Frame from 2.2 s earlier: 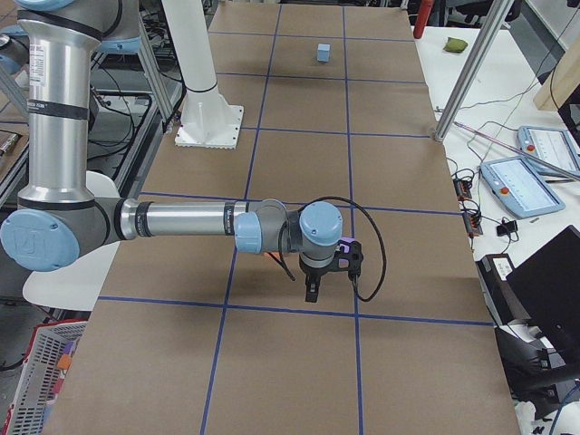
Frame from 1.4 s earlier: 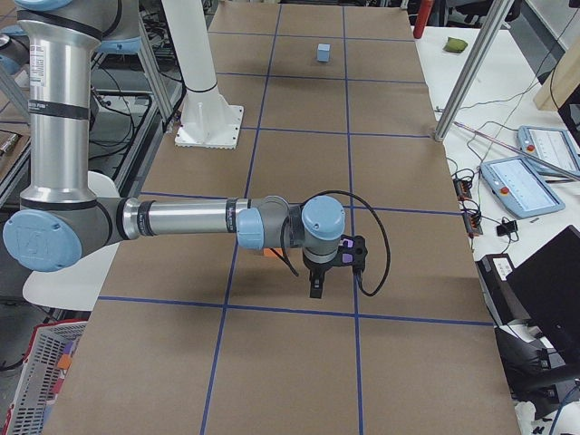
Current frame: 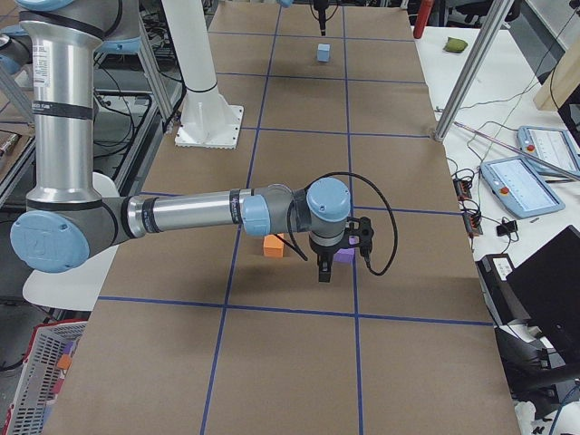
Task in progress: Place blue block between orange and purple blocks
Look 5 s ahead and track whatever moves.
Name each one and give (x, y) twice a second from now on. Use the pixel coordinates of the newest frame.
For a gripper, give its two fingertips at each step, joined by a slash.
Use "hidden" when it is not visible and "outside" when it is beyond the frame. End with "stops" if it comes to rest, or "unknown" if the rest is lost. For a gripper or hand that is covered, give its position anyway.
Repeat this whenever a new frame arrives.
light blue block: (324, 53) (324, 53) (324, 53) (323, 52) (323, 52) (328, 62) (333, 71) (333, 85) (329, 105) (325, 124) (323, 125)
robot's left gripper: (321, 30)/(322, 38) (321, 44)/(320, 53) (322, 48)/(321, 57) (322, 52)/(321, 61) (321, 50)/(320, 56) (327, 39)/(328, 45) (333, 57)/(335, 63) (329, 96)/(331, 103) (326, 118)/(328, 125) (321, 125)/(322, 132) (319, 121)/(320, 133)
robot's right gripper: (324, 244)/(324, 275) (323, 243)/(324, 274) (324, 241)/(326, 271) (324, 242)/(326, 272) (325, 242)/(325, 272) (333, 228)/(334, 256) (335, 220)/(337, 248) (341, 212)/(344, 239) (350, 168)/(351, 195) (358, 124)/(357, 149) (358, 101)/(356, 126)

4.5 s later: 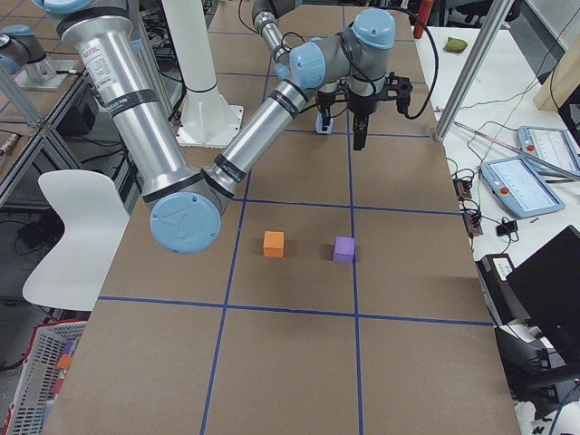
light blue block: (324, 124) (323, 125) (322, 126) (322, 126) (322, 126) (322, 126) (322, 126) (322, 125) (322, 125) (324, 129) (328, 149)
robot's left gripper: (321, 125)/(322, 132) (319, 121)/(320, 133) (331, 98)/(334, 108) (327, 66)/(329, 74) (322, 26)/(321, 34) (324, 5)/(324, 14) (326, 2)/(327, 11) (327, 1)/(327, 11) (329, 2)/(329, 12) (330, 2)/(330, 11) outside/(330, 4)
robot's right gripper: (358, 123)/(357, 149) (358, 101)/(356, 125) (348, 81)/(346, 104) (329, 76)/(327, 95) (326, 81)/(325, 97) (326, 97)/(326, 110) (321, 112)/(323, 126) (318, 121)/(321, 134) (319, 124)/(321, 134) (320, 117)/(322, 126) (325, 106)/(326, 115)

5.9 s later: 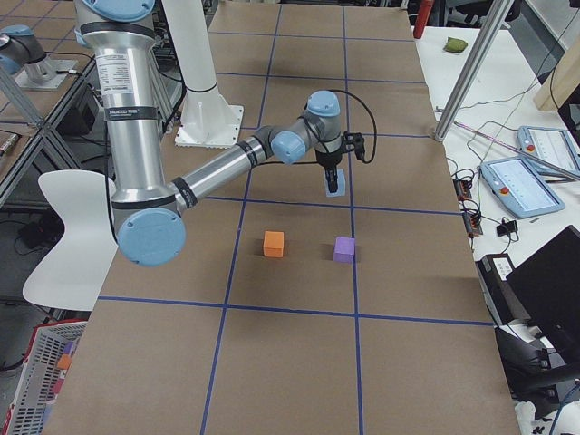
light blue block: (335, 184) (327, 211) (319, 237) (311, 246) (308, 248) (307, 248) (307, 248) (307, 248) hidden hidden hidden
robot's left gripper: outside/(324, 2) outside/(324, 2) outside/(325, 2) outside/(325, 2) outside/(325, 3) outside/(325, 3) outside/(325, 3) outside/(324, 3) outside/(321, 2) outside/(313, 0) outside/(311, 1)
robot's right gripper: (331, 177)/(333, 189) (327, 215)/(328, 228) (317, 235)/(317, 248) (308, 240)/(308, 253) (306, 243)/(305, 257) (307, 235)/(305, 257) (315, 223)/(314, 246) (324, 232)/(328, 258) (310, 255)/(315, 286) (304, 264)/(307, 296) (306, 262)/(308, 295)

